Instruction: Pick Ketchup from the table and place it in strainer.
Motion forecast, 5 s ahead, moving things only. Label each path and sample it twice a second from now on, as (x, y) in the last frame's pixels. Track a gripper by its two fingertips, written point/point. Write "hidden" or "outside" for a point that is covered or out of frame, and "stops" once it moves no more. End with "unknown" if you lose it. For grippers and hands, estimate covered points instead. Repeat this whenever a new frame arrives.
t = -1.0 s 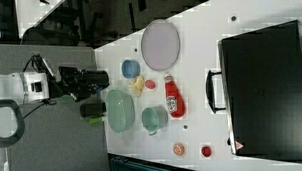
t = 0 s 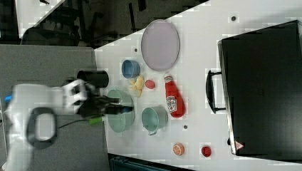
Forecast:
red ketchup bottle: (174, 97) (174, 97) (174, 97) (173, 97) (166, 95) (159, 94) (142, 95) (118, 100) (99, 103) (105, 107) (111, 108)
robot gripper: (133, 109)/(119, 100) (148, 105)/(137, 98) (163, 100)/(154, 96) (176, 96)/(168, 94) (171, 99)/(163, 97) (166, 103)/(157, 99) (151, 106)/(142, 102) (128, 109)/(118, 105) (109, 113)/(99, 108) (113, 116)/(104, 111) (110, 115)/(100, 109)

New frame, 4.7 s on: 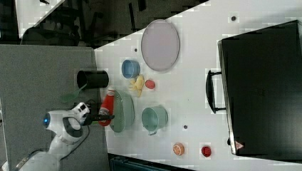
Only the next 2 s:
red ketchup bottle: (107, 108) (114, 108) (118, 109) stops
robot gripper: (114, 117)/(106, 113) (107, 114)/(96, 106) (105, 111)/(91, 99) (109, 109)/(93, 91) (114, 107)/(95, 83)

